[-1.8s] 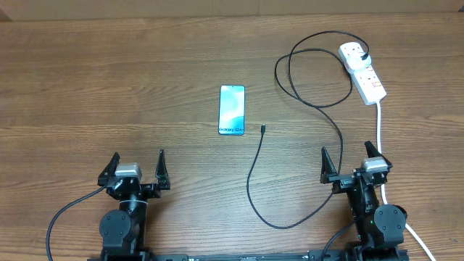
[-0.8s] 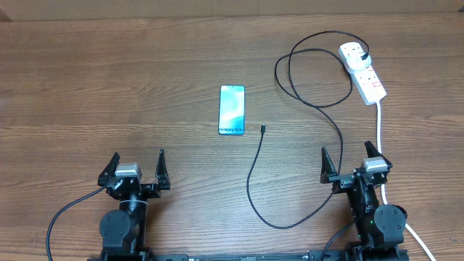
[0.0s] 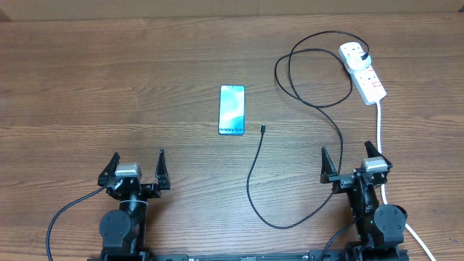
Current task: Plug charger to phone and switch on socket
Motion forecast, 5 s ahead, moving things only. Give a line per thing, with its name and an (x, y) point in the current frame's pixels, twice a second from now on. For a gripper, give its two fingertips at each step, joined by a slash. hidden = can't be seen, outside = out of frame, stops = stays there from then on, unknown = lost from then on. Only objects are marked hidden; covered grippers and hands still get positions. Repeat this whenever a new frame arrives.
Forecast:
robot's left gripper: (121, 155)/(160, 153) (130, 140)/(172, 151) (107, 141)/(157, 156) (139, 97)/(181, 112) (146, 105)/(188, 109) (174, 103)/(213, 103) (200, 97)/(244, 101) (217, 96)/(259, 95) (217, 96)/(254, 95) (218, 81)/(255, 80) (213, 74)/(250, 69)

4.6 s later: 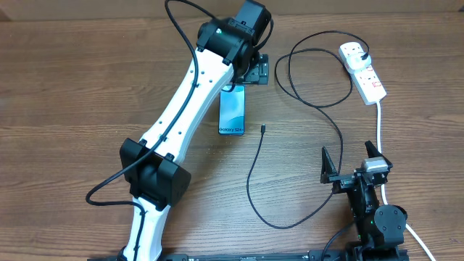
robot's left gripper: (219, 78)/(256, 76) (213, 74)/(250, 69) (216, 90)/(250, 89) (216, 102)/(249, 103) (217, 102)/(249, 102) (217, 101)/(249, 100) (217, 100)/(249, 99) (216, 102)/(248, 102) (213, 109)/(244, 109) stops

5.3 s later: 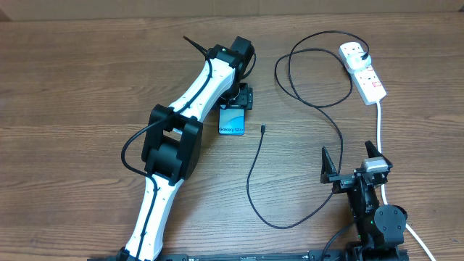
robot's left gripper: (217, 110)/(244, 109) (218, 111)/(242, 111) (219, 111)/(241, 111) (217, 117)/(240, 117) (222, 115)/(245, 114) (219, 111)/(242, 110) (212, 114)/(243, 114) (215, 116)/(243, 115) stops

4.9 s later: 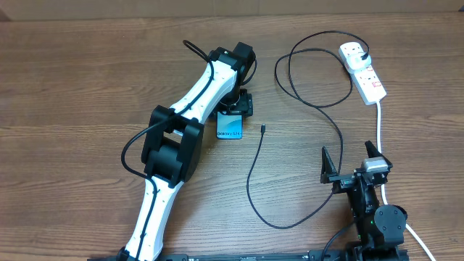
blue-screen smartphone: (230, 114) (230, 114) (230, 114) (230, 114) (230, 114) (229, 115) (237, 111) (247, 92) (245, 76) stops
robot's left gripper: (216, 119)/(243, 118) (217, 118)/(243, 118) (216, 118)/(243, 117) (217, 118)/(242, 117) (218, 118)/(240, 117) (218, 120)/(238, 118) (224, 120)/(244, 113) (247, 101)/(256, 83) (242, 85)/(245, 62) stops
robot's right gripper: (326, 149)/(366, 142) (326, 149)/(366, 142) (326, 149)/(366, 142) (326, 149)/(366, 142) (326, 149)/(366, 142) (326, 149)/(366, 142) (326, 149)/(366, 142) (326, 149)/(366, 142) (326, 149)/(366, 142) (301, 197)/(338, 161) (302, 158)/(328, 113)

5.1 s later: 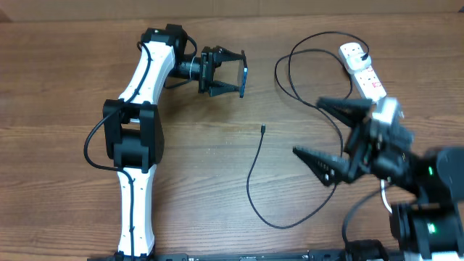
blue-screen smartphone: (243, 74) hidden hidden hidden hidden hidden hidden hidden hidden hidden (232, 69)
robot's left gripper: (242, 84)/(244, 61) (242, 85)/(245, 62) (241, 86)/(245, 63) (244, 88)/(248, 65) (243, 89)/(248, 66) (243, 90)/(248, 67) (243, 90)/(248, 67) (243, 90)/(248, 64) (216, 83)/(222, 58) (216, 73)/(220, 51) (221, 74)/(224, 52)
robot's right gripper: (298, 142)/(317, 99) (260, 97)/(296, 99) (226, 88)/(258, 89) (239, 84)/(261, 87) (243, 83)/(255, 85) (245, 83)/(253, 84) (246, 84)/(250, 85) (249, 85)/(249, 85) (268, 75)/(268, 75) (249, 67)/(249, 67) (232, 77)/(232, 77)

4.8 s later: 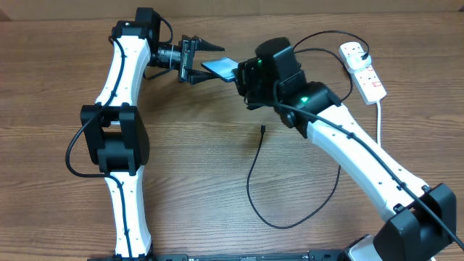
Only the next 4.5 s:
blue-screen smartphone: (228, 71) (236, 65) (236, 65) (236, 66) (235, 67) (235, 69) (233, 73) (220, 84) (212, 90) (212, 90)
robot's left gripper: (220, 74)/(223, 52) (221, 73)/(223, 53) (228, 72)/(230, 52) (230, 71)/(232, 53) (232, 68)/(233, 56) (233, 63)/(233, 63) (227, 68)/(227, 68) (203, 81)/(203, 81) (213, 89)/(213, 89) (214, 88)/(214, 88)
robot's right gripper: (235, 75)/(235, 75) (240, 72)/(240, 72) (240, 71)/(240, 71) (240, 72)/(240, 72) (238, 73)/(238, 73) (238, 67)/(238, 75) (238, 62)/(250, 92) (262, 88)/(292, 106) (259, 110)/(281, 119) (258, 130)/(270, 133)

